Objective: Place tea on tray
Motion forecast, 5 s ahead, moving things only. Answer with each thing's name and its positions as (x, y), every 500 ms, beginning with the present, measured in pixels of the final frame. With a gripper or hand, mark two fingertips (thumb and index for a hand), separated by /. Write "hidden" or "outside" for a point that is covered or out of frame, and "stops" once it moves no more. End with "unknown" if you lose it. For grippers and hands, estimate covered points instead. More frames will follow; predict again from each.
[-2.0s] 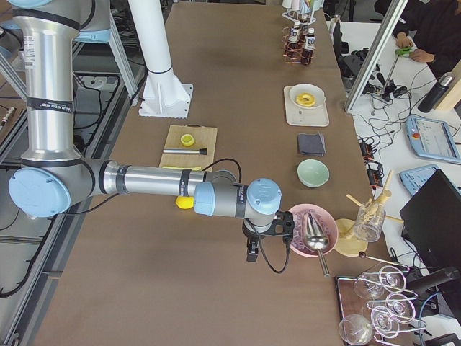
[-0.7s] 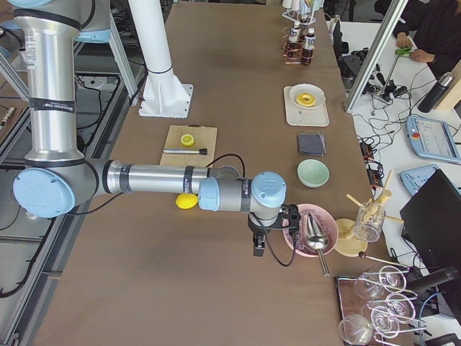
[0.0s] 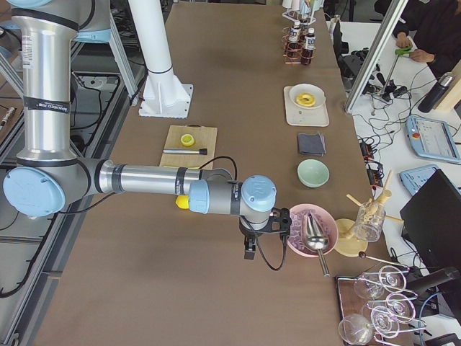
robot's left gripper: outside outside outside/(262, 1) outside/(262, 1) outside/(263, 0) outside outside/(272, 0) outside (276, 5)/(274, 11) (281, 13)/(280, 20) (290, 15)/(289, 23)
robot's right gripper: (250, 227)/(248, 253) (256, 220)/(255, 246) (258, 215)/(258, 241) (259, 216)/(258, 242) (259, 216)/(258, 242) (258, 216)/(258, 242) (257, 217)/(256, 243) (255, 218)/(254, 244) (251, 220)/(250, 246) (248, 223)/(246, 249) (247, 223)/(245, 249)

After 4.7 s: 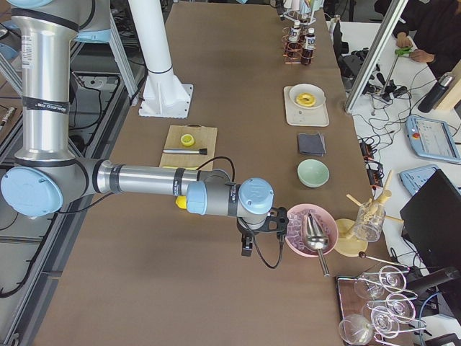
tea bottle with white cap: (293, 40) (293, 40) (293, 40) (293, 40) (293, 40) (293, 40) (293, 40) (294, 33) (295, 24) (287, 15) (279, 11)
robot's left gripper: (284, 13)/(284, 21) (291, 16)/(290, 24) (294, 19)/(294, 26) (298, 21)/(297, 26) (298, 21)/(298, 25) (298, 21)/(298, 25) (298, 22)/(298, 25) (299, 18)/(299, 21) (301, 5)/(300, 7) outside outside

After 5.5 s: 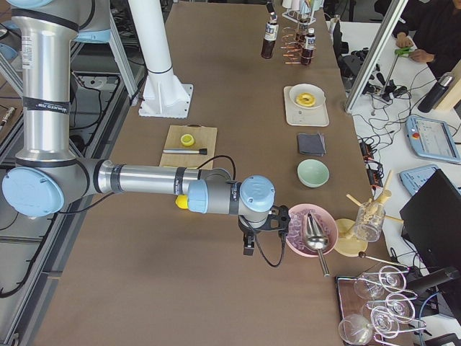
tea bottle with white cap: (269, 37) (264, 53) (260, 68) (255, 82) (254, 87) (253, 91) stops
robot's left gripper: (274, 17)/(274, 20) (265, 41)/(265, 44) (259, 55)/(259, 59) (257, 64)/(256, 68) (255, 70)/(254, 74) (255, 73)/(254, 77) (255, 69)/(253, 78) (257, 59)/(255, 68) (272, 35)/(269, 45) (275, 13)/(273, 21) (268, 1)/(268, 8)
robot's right gripper: (249, 222)/(248, 248) (250, 221)/(249, 247) (252, 220)/(252, 246) (252, 220)/(251, 246) (251, 220)/(250, 246) (252, 220)/(251, 245) (252, 219)/(251, 245) (255, 216)/(255, 242) (268, 198)/(270, 223) (292, 149)/(294, 172) (289, 105)/(289, 124)

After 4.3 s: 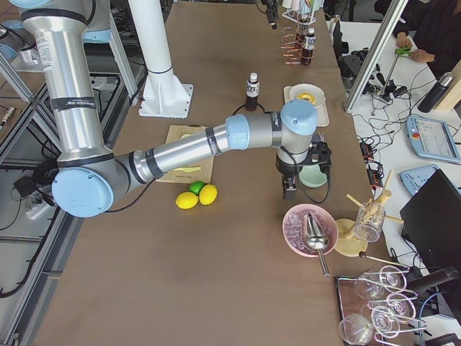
hand on the left: (411, 45)/(406, 48) (411, 45)/(406, 48) (411, 45)/(406, 48) (411, 45)/(406, 48) (411, 45)/(406, 48) (423, 27)/(422, 29) (434, 9)/(437, 10) outside outside outside outside
robot's left gripper: (277, 21)/(274, 30) (271, 6)/(270, 14) outside/(266, 5) outside outside outside outside stops
robot's right gripper: (283, 174)/(285, 198) (293, 123)/(294, 143) (281, 93)/(280, 110) (267, 83)/(266, 99) (263, 79)/(262, 94) (259, 75)/(258, 90) (255, 65)/(253, 78) (251, 61)/(249, 73) (249, 66)/(248, 77) (250, 69)/(249, 79) (252, 71)/(252, 81)

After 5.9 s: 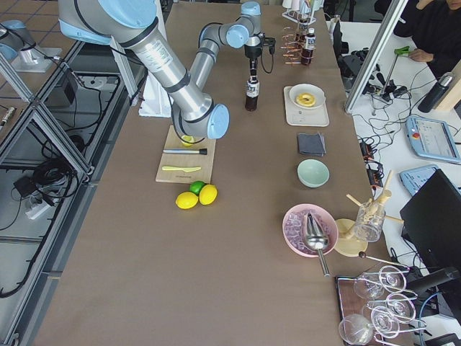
tea bottle with white cap: (252, 93) (259, 89) (266, 85) (279, 88) (297, 95) (314, 103) (314, 104) stops
robot's right gripper: (254, 75)/(254, 81) (258, 71)/(258, 75) (270, 65)/(270, 69) (290, 68)/(290, 72) (312, 75)/(312, 79) (320, 84)/(321, 89) (318, 87)/(319, 91) (317, 85)/(318, 89) (317, 88)/(318, 92) (317, 87)/(318, 95) (318, 74)/(319, 86)

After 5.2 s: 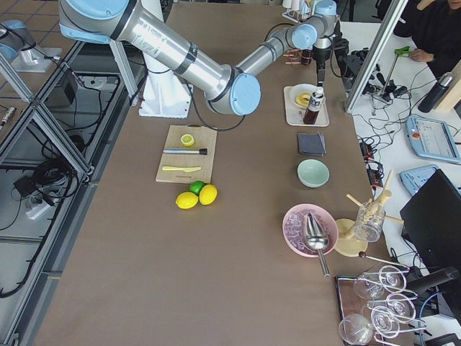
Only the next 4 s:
hand on the left: outside outside outside outside outside outside (433, 6)/(427, 12) (422, 23)/(416, 28) (408, 44)/(403, 48)
robot's right gripper: (314, 68)/(314, 80) (304, 99)/(306, 110) (297, 162)/(304, 178) (279, 199)/(284, 221) (264, 218)/(267, 243) (264, 221)/(266, 246) (267, 218)/(268, 243) stops

